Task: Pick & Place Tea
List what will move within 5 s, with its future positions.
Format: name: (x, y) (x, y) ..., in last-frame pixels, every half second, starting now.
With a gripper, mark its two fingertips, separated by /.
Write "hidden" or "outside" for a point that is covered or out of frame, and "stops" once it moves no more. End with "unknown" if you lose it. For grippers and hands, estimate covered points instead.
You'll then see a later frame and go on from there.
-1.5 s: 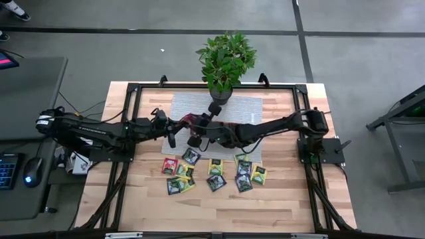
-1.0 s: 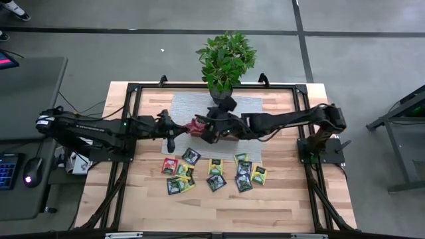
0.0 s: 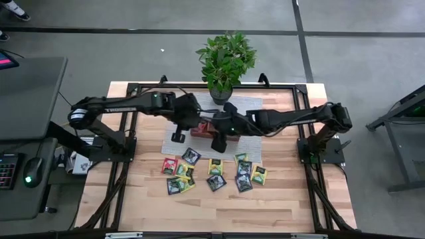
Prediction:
red tea bag: (202, 125) (201, 125) (200, 125) (199, 125) (198, 123) (187, 114) (178, 105) (176, 104) (177, 103) (180, 104) (189, 114)
robot's left gripper: (195, 126)/(195, 126) (197, 122)/(197, 122) (197, 122)/(197, 122) (196, 123)/(196, 123) (185, 101)/(184, 103) (173, 98)/(173, 99) (168, 95)/(168, 97) (173, 90)/(171, 101) (177, 92)/(175, 99) (175, 97)/(175, 97) (181, 103)/(181, 103)
robot's right gripper: (207, 130)/(210, 122) (200, 129)/(204, 120) (201, 126)/(202, 123) (204, 127)/(204, 126) (202, 123)/(202, 123) (191, 115)/(191, 115) (183, 105)/(183, 105) (183, 104)/(183, 104) (183, 104)/(183, 104) (184, 101)/(184, 101) (201, 101)/(207, 92)

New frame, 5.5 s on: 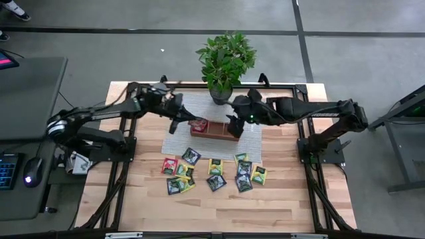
robot's left gripper: (196, 118)/(196, 118) (203, 122)/(203, 122) (202, 120)/(202, 120) (202, 119)/(202, 119) (203, 120)/(203, 120) (205, 113)/(206, 119) (198, 114)/(199, 120) (181, 120)/(182, 127) (169, 131)/(170, 138) (165, 143)/(167, 150) (157, 148)/(160, 155)
robot's right gripper: (228, 116)/(234, 107) (246, 131)/(253, 122) (250, 143)/(257, 137) (250, 143)/(256, 137) (250, 143)/(256, 137) (250, 143)/(256, 137) (250, 145)/(256, 137) (247, 146)/(253, 139) (241, 150)/(245, 142) (222, 158)/(225, 150) (195, 156)/(197, 148)

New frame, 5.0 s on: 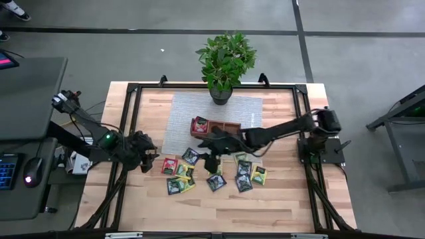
robot's left gripper: (157, 148)/(160, 155) (155, 147)/(157, 153) (155, 147)/(157, 153) (155, 147)/(157, 153) (155, 147)/(157, 153) (155, 147)/(157, 153) (155, 147)/(157, 153) (155, 149)/(158, 154) (155, 154)/(159, 158) (162, 164)/(166, 167) (162, 167)/(167, 172)
robot's right gripper: (195, 156)/(197, 148) (179, 161)/(180, 153) (174, 163)/(175, 159) (173, 161)/(173, 161) (166, 162)/(166, 162) (171, 161)/(171, 161) (176, 162)/(176, 162) (183, 164)/(183, 164) (184, 168)/(184, 168) stops

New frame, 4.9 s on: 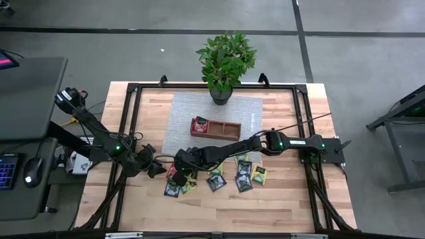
robot's left gripper: (162, 166)/(167, 172) (162, 169)/(166, 174) (166, 171)/(170, 176) (168, 174)/(172, 177) (170, 176)/(170, 176) (170, 175)/(170, 175) (171, 174)/(171, 174) (173, 172)/(173, 172) stops
robot's right gripper: (185, 170)/(185, 170) (183, 169)/(183, 169) (181, 168)/(181, 168) (181, 168)/(181, 168) (181, 167)/(181, 167) (181, 167)/(181, 167) (176, 164)/(177, 162) (177, 168)/(179, 162) (177, 166)/(179, 160) (179, 170)/(180, 163) (178, 166)/(178, 163)

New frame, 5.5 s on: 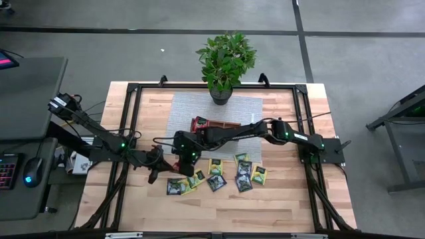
red tea bag: (179, 167) (182, 159) (189, 145) (197, 129) (193, 112) (188, 101) (186, 101) (185, 102) (186, 101) (187, 101) (194, 110)
robot's left gripper: (174, 169)/(174, 169) (174, 162)/(174, 166) (173, 151)/(173, 156) (173, 139)/(174, 144) (167, 115)/(167, 120) (176, 100)/(177, 110) (183, 95)/(183, 106) (180, 93)/(180, 105) (181, 99)/(181, 99) (181, 98)/(181, 98) (187, 104)/(187, 104)
robot's right gripper: (178, 166)/(178, 165) (183, 157)/(183, 157) (191, 142)/(191, 142) (207, 127)/(207, 127) (202, 109)/(202, 109) (197, 98)/(197, 98) (196, 99)/(196, 99) (196, 100)/(196, 100) (196, 100)/(196, 100) (195, 102)/(195, 100) (206, 101)/(208, 90)

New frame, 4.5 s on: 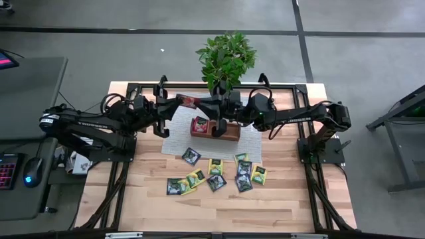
red tea bag: (187, 101) (194, 110) (200, 120) (202, 126) stops
robot's left gripper: (181, 98)/(181, 98) (187, 104)/(187, 104) (198, 120)/(198, 120) (205, 123)/(205, 123) (203, 121)/(203, 121) (203, 121)/(203, 121) (203, 119)/(203, 122) (203, 116)/(204, 123) (190, 118)/(191, 125) (182, 146)/(182, 153) (183, 165)/(182, 168)
robot's right gripper: (195, 102)/(195, 100) (206, 101)/(208, 90) (239, 109)/(243, 98) (240, 116)/(243, 106) (239, 117)/(242, 106) (239, 117)/(243, 106) (239, 117)/(242, 106) (239, 120)/(242, 109) (243, 145)/(246, 135) (224, 162)/(227, 153) (208, 168)/(211, 159)

